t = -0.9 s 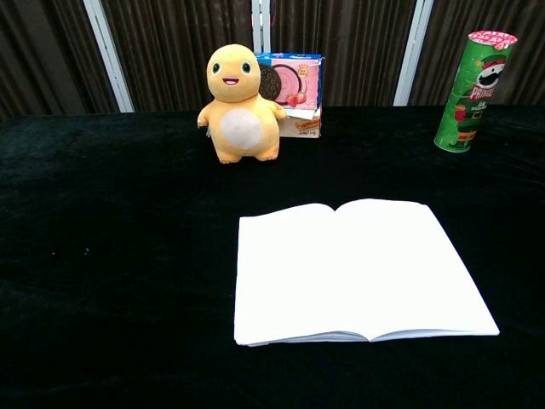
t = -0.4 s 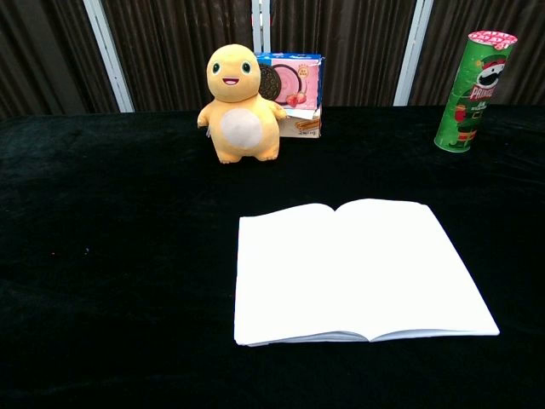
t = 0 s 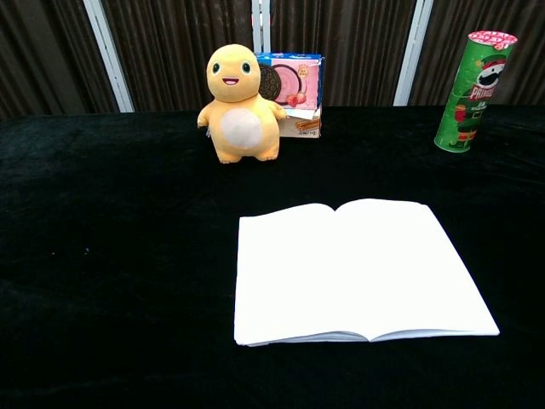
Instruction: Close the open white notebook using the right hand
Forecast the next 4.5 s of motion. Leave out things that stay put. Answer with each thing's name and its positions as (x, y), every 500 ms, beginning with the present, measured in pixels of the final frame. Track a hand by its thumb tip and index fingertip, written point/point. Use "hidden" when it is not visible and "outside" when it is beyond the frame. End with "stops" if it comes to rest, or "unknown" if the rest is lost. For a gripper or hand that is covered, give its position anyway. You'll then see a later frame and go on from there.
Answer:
white notebook with yellow cover: (356, 271) (356, 271) (356, 271) (356, 271) (356, 271) (356, 271) (365, 241) (399, 221) (426, 220) (427, 232)
right robot hand: outside (471, 343)/(401, 212) (383, 361)/(338, 240) (350, 345)/(320, 234) (333, 340)/(313, 233) (328, 347)/(312, 243) (338, 290)/(334, 201) (368, 240)/(382, 162) (450, 212)/(464, 127) (488, 204)/(510, 112)

